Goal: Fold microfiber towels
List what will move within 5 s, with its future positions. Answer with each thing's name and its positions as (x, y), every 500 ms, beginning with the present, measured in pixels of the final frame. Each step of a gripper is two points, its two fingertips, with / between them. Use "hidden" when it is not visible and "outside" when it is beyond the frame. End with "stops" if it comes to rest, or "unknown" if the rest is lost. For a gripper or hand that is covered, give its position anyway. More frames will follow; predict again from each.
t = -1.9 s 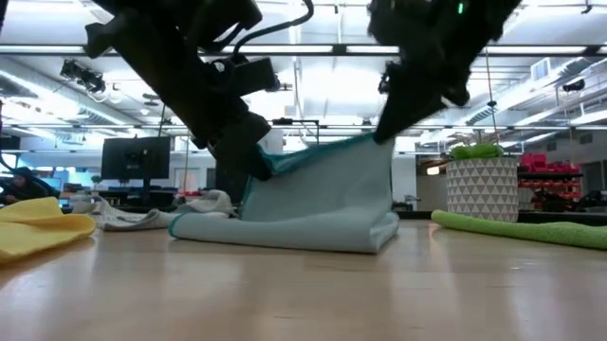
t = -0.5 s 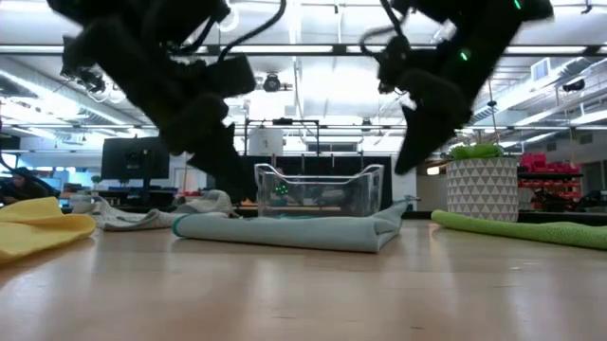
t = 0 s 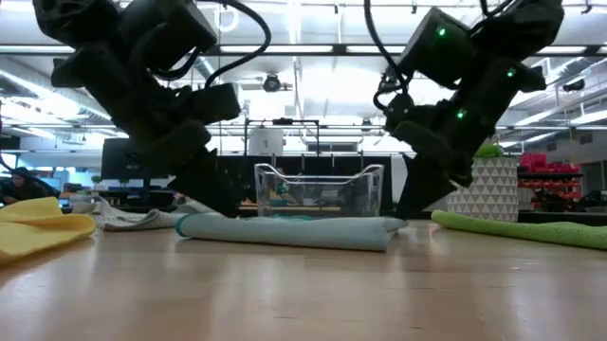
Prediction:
light blue microfiber towel with teal trim: (292, 232) (292, 232) (292, 232) (313, 230) (306, 229) (301, 228) (304, 228) (301, 214) (298, 209) (300, 199) (301, 195)
robot's left gripper: (234, 217)/(234, 217) (219, 203)/(219, 203) (279, 200)/(279, 200) (268, 231)/(268, 231) (244, 199)/(244, 200) (219, 215)/(198, 222) (212, 236)/(206, 241) (243, 175)/(243, 176) (247, 161)/(247, 161) (241, 163)/(241, 163) (221, 161)/(221, 161)
robot's right gripper: (399, 219)/(400, 219) (393, 186)/(395, 187) (373, 173)/(373, 174) (382, 229)/(383, 229) (382, 167)/(382, 168) (399, 172)/(389, 173) (396, 168)/(384, 166) (419, 197)/(393, 182) (408, 245)/(394, 222) (404, 227)/(402, 224) (385, 140)/(384, 140)

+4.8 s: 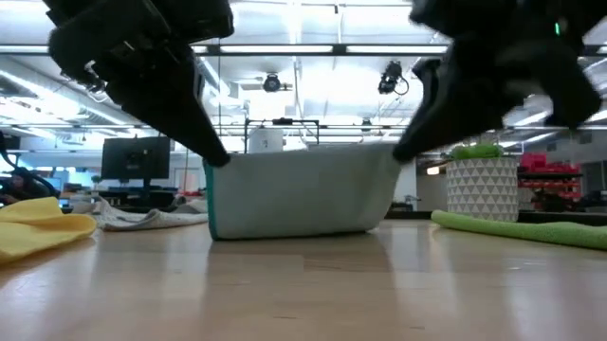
light blue microfiber towel with teal trim: (302, 192) (301, 200) (302, 206) (306, 211) (307, 220) (307, 220) (313, 220) (318, 220) (324, 220) (331, 220) (334, 221)
robot's left gripper: (224, 162)/(224, 162) (228, 177)/(228, 177) (245, 184)/(246, 185) (231, 184)/(239, 194) (204, 199)/(205, 206) (217, 167)/(217, 166) (214, 161)/(214, 160) (219, 153)/(219, 153) (219, 153)/(219, 153) (241, 154)/(241, 153) (268, 158)/(268, 158)
robot's right gripper: (397, 157)/(396, 156) (368, 167)/(368, 167) (370, 183)/(371, 183) (367, 187)/(370, 187) (364, 173)/(370, 176) (355, 188)/(364, 194) (351, 203)/(357, 207) (359, 206)/(360, 206) (371, 210)/(372, 210) (376, 215)/(380, 215) (373, 190)/(382, 192)

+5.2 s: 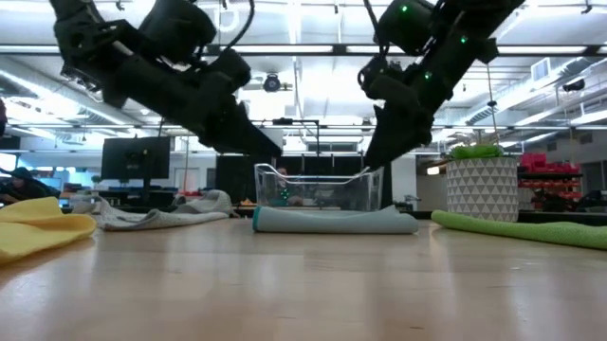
light blue microfiber towel with teal trim: (335, 221) (335, 221) (337, 221) (339, 221) (339, 221) (339, 221) (338, 221) (345, 218) (349, 215) (349, 214) (348, 208)
robot's left gripper: (281, 156)/(281, 156) (281, 210)/(281, 210) (279, 214)/(279, 214) (275, 184)/(272, 185) (273, 204)/(263, 227) (288, 216)/(281, 231) (283, 223)/(282, 226) (298, 213)/(297, 215) (304, 208)/(304, 210) (305, 208)/(305, 209) (309, 187)/(310, 190)
robot's right gripper: (366, 165)/(372, 169) (364, 211)/(365, 211) (379, 224)/(379, 224) (380, 225)/(380, 225) (380, 225)/(380, 225) (379, 225)/(380, 225) (385, 208)/(387, 209) (351, 181)/(356, 177) (346, 219)/(347, 199) (345, 230)/(345, 216) (345, 228)/(345, 224)

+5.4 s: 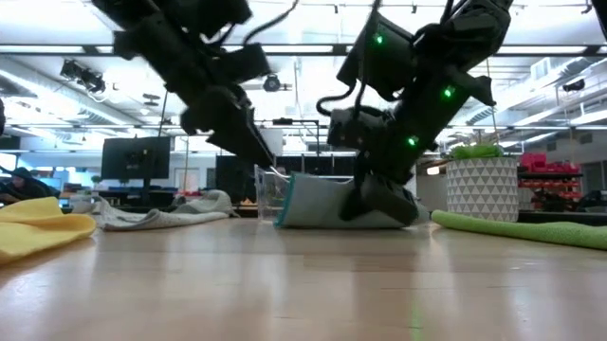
light blue microfiber towel with teal trim: (348, 204) (339, 168) (327, 134) (320, 169) (319, 185) (318, 188) (318, 191) (316, 194) (314, 197) stops
robot's left gripper: (271, 161)/(269, 166) (221, 154)/(219, 151) (206, 161)/(204, 158) (205, 162)/(204, 161) (213, 164)/(214, 163) (211, 167)/(212, 167) (210, 169)/(210, 169) (210, 170)/(210, 169) (239, 128)/(241, 128) (272, 140)/(278, 139) (284, 165)/(290, 165)
robot's right gripper: (345, 217)/(345, 215) (334, 161)/(335, 160) (317, 123)/(318, 122) (313, 153)/(314, 151) (317, 168)/(317, 167) (316, 181)/(316, 178) (310, 169)/(313, 159) (319, 138)/(322, 141) (323, 172)/(326, 175) (333, 196)/(334, 197) (335, 191)/(335, 192)

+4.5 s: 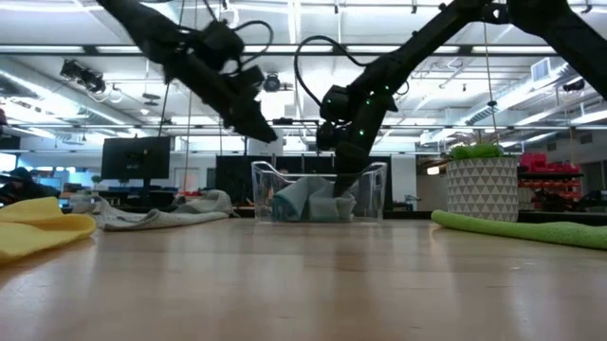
light blue microfiber towel with teal trim: (313, 200) (311, 197) (310, 194) (311, 187) (312, 181) (313, 176) (314, 173) (314, 176) (314, 180) stops
robot's left gripper: (272, 140)/(278, 139) (284, 165)/(290, 165) (293, 171)/(299, 171) (300, 171)/(307, 170) (299, 178)/(305, 178) (294, 179)/(295, 180) (284, 158)/(284, 158) (284, 156)/(284, 156) (283, 163)/(283, 163) (282, 171)/(282, 172) (281, 169)/(281, 170)
robot's right gripper: (333, 196)/(334, 197) (335, 191)/(335, 192) (325, 177)/(325, 177) (323, 176)/(324, 176) (322, 160)/(322, 161) (327, 147)/(327, 147) (337, 155)/(337, 155) (343, 160)/(342, 159) (342, 167)/(342, 166) stops

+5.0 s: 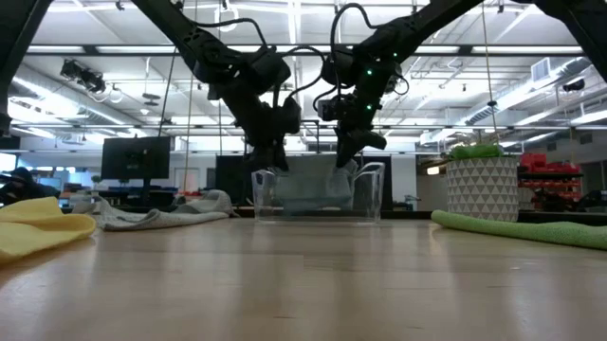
light blue microfiber towel with teal trim: (314, 185) (310, 190) (310, 185) (311, 178) (310, 186) (316, 198) (319, 206) stops
robot's left gripper: (281, 169)/(281, 170) (280, 174)/(279, 176) (279, 170)/(279, 171) (281, 155)/(281, 155) (276, 167)/(276, 167) (276, 176)/(278, 178) (273, 167)/(277, 171) (291, 152)/(291, 152) (260, 123)/(260, 122) (260, 120)/(260, 119) (266, 113)/(266, 113)
robot's right gripper: (342, 165)/(341, 165) (351, 181)/(349, 179) (348, 176)/(348, 176) (344, 152)/(344, 152) (344, 157)/(344, 157) (350, 168)/(351, 169) (347, 163)/(353, 164) (333, 167)/(334, 167) (324, 154)/(324, 154) (355, 82)/(355, 83) (366, 43)/(366, 48)

